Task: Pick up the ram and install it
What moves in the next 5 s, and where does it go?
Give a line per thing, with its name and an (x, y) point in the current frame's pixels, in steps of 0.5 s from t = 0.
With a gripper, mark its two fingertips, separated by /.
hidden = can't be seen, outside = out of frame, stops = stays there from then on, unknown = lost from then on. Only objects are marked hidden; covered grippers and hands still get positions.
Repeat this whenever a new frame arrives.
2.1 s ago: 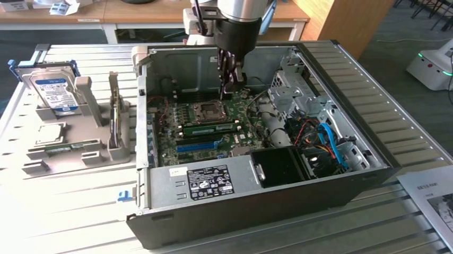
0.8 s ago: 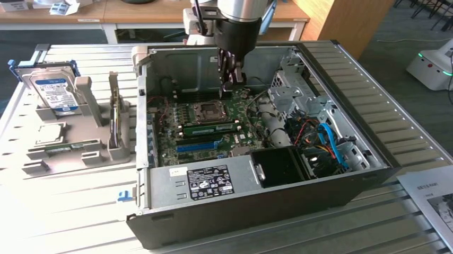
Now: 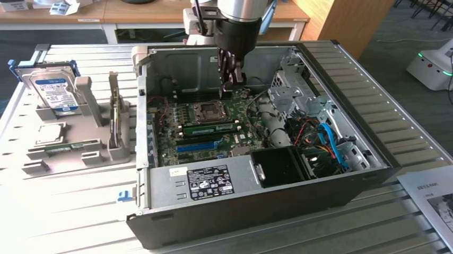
gripper: (244, 91)/(244, 91) (246, 90)/(246, 91) (250, 90)/(250, 90) (254, 90)/(254, 90) (256, 90)/(256, 90) (258, 89)/(258, 90) (260, 89)/(260, 89) stops

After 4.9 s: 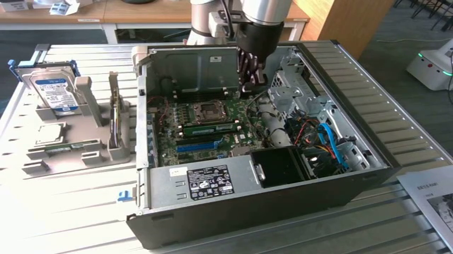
gripper: (261, 91)/(261, 91) (261, 93)/(261, 93) (260, 95)/(260, 95) (259, 97)/(259, 97) (259, 98)/(259, 98) (258, 99)/(258, 100) (258, 101)/(258, 101) (257, 102)/(257, 102) (257, 104)/(257, 104) stops

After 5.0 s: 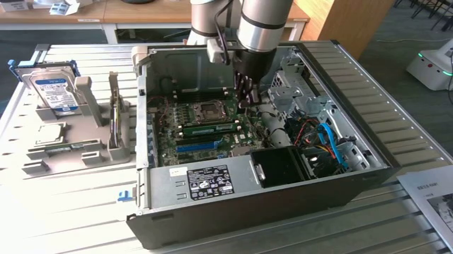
gripper: (256, 106)/(256, 106) (255, 107)/(255, 107) (255, 108)/(255, 108) (254, 109)/(255, 109) (254, 110)/(254, 110) (254, 112)/(254, 112) stops

